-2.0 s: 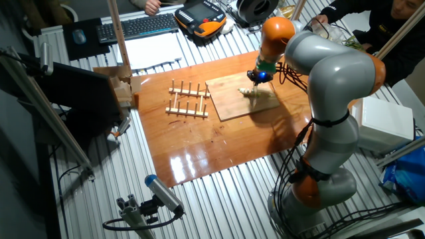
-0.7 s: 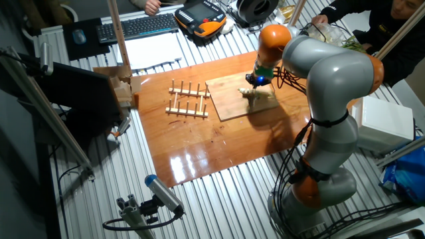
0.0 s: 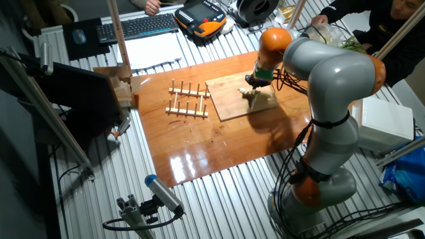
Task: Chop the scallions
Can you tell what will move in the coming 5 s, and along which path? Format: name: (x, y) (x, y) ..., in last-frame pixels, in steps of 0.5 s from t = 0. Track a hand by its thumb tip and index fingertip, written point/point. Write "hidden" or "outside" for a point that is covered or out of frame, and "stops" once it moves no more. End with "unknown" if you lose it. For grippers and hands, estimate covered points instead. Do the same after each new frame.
hand on the left: (159, 3)/(160, 6) (159, 3)/(160, 6) (159, 3)/(160, 6) (159, 3)/(160, 6) (160, 3)/(161, 7) (159, 3)/(160, 6) (161, 2)/(161, 6) (164, 2)/(163, 5) (167, 1)/(165, 5) stops

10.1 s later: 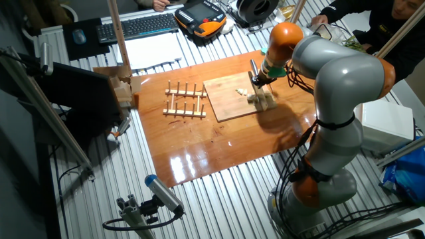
hand on the right: (317, 25)/(312, 24) (317, 25)/(312, 24) (317, 24)/(312, 24) (317, 23)/(312, 23) (304, 45)/(297, 44) (286, 71)/(277, 71) (274, 95)/(263, 93) (280, 100)/(270, 94) (293, 84)/(286, 82) (330, 37)/(323, 35) (325, 29)/(319, 27)

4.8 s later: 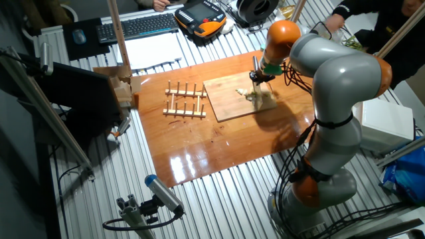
hand on the right: (329, 31)/(323, 30) (319, 25)/(313, 23) (311, 26)/(306, 24) (307, 28)/(301, 26) stops

